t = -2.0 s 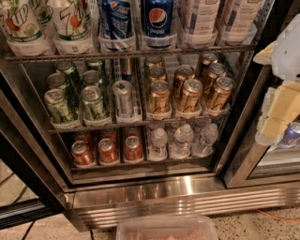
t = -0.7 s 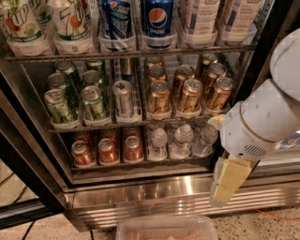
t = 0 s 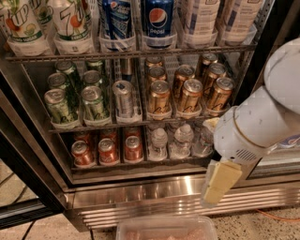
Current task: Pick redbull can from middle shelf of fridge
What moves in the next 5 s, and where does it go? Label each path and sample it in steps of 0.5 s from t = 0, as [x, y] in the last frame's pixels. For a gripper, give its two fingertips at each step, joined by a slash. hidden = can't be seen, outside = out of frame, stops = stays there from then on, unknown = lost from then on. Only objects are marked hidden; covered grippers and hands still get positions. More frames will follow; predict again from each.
robot gripper: [207, 205]/[203, 124] [179, 200]/[187, 123] [163, 193]/[180, 121] [150, 188]/[176, 119] [129, 187]/[165, 120] [113, 181]/[161, 122] [105, 174]/[164, 125] [104, 167]/[163, 123] [102, 160]/[162, 121] [105, 151]/[154, 118] [108, 142]/[146, 115]

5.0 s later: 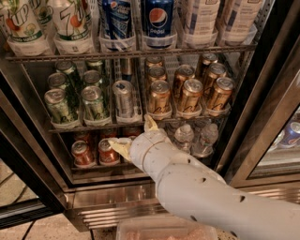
robot gripper: [108, 142]/[146, 115] [107, 139]/[144, 115] [105, 133]/[141, 114] [107, 128]/[143, 110] [108, 122]/[144, 106] [108, 118]/[143, 103] [107, 114]/[142, 99] [108, 104]/[143, 91] [109, 102]/[142, 90] [117, 99]/[140, 92] [117, 98]/[139, 92]

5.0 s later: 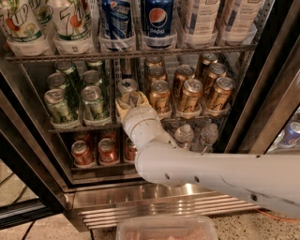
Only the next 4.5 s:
silver and blue Red Bull can: [128, 98] [128, 96] [128, 90] [128, 87] [128, 94] [139, 100] [151, 108] [150, 112] [148, 125] [145, 137]
robot gripper: [117, 98]/[139, 92] [116, 97]/[139, 90] [113, 92]/[138, 85] [112, 90]/[137, 80] [114, 97]/[138, 85] [124, 104]/[148, 90] [136, 110]/[160, 98] [135, 114]/[159, 102] [133, 127]/[157, 113] [131, 141]/[155, 124]

